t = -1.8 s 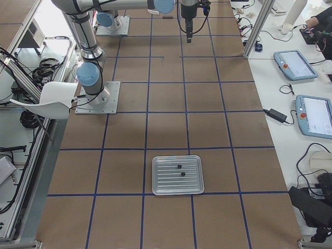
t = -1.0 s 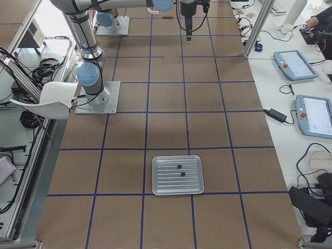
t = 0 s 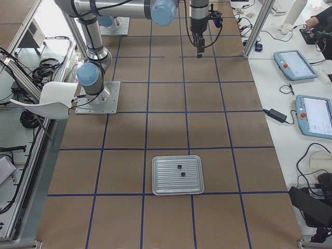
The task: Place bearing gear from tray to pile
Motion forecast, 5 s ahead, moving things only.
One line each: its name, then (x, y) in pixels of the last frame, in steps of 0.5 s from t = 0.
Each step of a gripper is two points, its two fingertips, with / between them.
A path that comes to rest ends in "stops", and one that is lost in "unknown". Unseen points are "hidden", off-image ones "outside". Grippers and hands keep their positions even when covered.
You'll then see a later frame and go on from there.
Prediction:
small black bearing gear: (179, 167) (179, 167) (179, 167) (179, 167) (179, 167) (179, 167) hidden hidden (181, 137) (188, 96) (187, 68)
robot's right gripper: (197, 50)/(200, 61) (193, 87)/(199, 101) (182, 129)/(190, 144) (177, 154)/(184, 167) (176, 159)/(182, 169) (177, 162)/(181, 168) (178, 164)/(180, 168) (178, 161)/(180, 164) (181, 132)/(183, 136) (190, 92)/(191, 95) (185, 55)/(186, 58)

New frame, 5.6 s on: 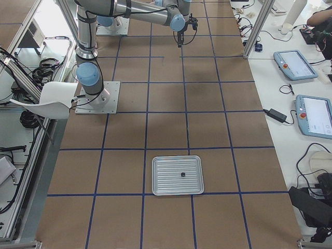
small black bearing gear: (179, 46) (177, 52) hidden hidden hidden (176, 56) (176, 56) (177, 53) (178, 49) (177, 38) (176, 18)
small black bearing gear: (183, 174) (183, 174) (183, 174) (183, 174) (183, 174) (183, 174) (183, 174) hidden hidden hidden (197, 114)
robot's left gripper: outside outside/(179, 5) (177, 7)/(178, 14) (177, 22)/(180, 28) (176, 40)/(178, 47) (175, 47)/(176, 55) (175, 50)/(176, 57) (176, 53)/(176, 57) (177, 52)/(177, 54) (179, 35)/(179, 37) (178, 15)/(178, 17)
robot's right gripper: (177, 46)/(178, 48) (176, 49)/(177, 52) (178, 44)/(181, 51) (191, 49)/(196, 59) (197, 83)/(203, 95) (187, 129)/(196, 143) (179, 161)/(189, 174) (180, 168)/(189, 181) (182, 171)/(187, 179) (184, 172)/(187, 175) (192, 138)/(194, 142)

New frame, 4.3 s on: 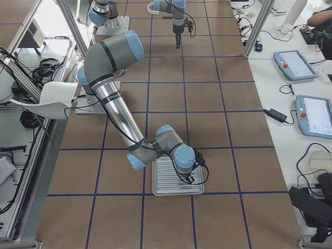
small black bearing gear: (178, 47) (177, 28) (175, 10) hidden hidden hidden hidden hidden hidden hidden hidden
small black bearing gear: hidden hidden (196, 111) (191, 81) (186, 50) (182, 49) (179, 52) stops
robot's left gripper: (178, 45)/(178, 47) (178, 24)/(178, 26) (174, 9)/(174, 11) (166, 4)/(166, 6) (166, 8)/(166, 9) (171, 6)/(170, 9) outside/(180, 5) (184, 6)/(183, 11) (179, 22)/(179, 27) (178, 34)/(179, 40) (181, 43)/(182, 49)
robot's right gripper: (183, 173)/(186, 177) (187, 161)/(190, 165) (195, 109)/(198, 112) (196, 65)/(197, 68) (186, 46)/(186, 48) (180, 46)/(181, 48) (180, 49)/(181, 51) (183, 42)/(187, 50) (186, 35)/(189, 44) (180, 30)/(182, 41) (180, 29)/(182, 39)

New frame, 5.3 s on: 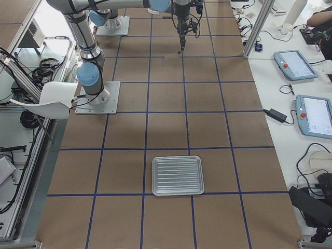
robot's left gripper: (180, 46)/(181, 52) (179, 47)/(180, 53) (179, 48)/(180, 54) (179, 50)/(179, 54) (179, 51)/(179, 53) (181, 42)/(182, 44) (182, 16)/(182, 18) (173, 2)/(173, 3) (167, 4)/(166, 5) (167, 6)/(167, 8) (168, 7)/(167, 8)

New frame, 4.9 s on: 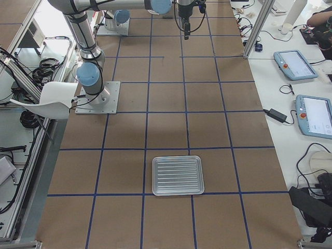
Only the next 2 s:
robot's left gripper: (168, 7)/(167, 8) (168, 6)/(168, 8) outside/(171, 4) outside/(172, 1) outside

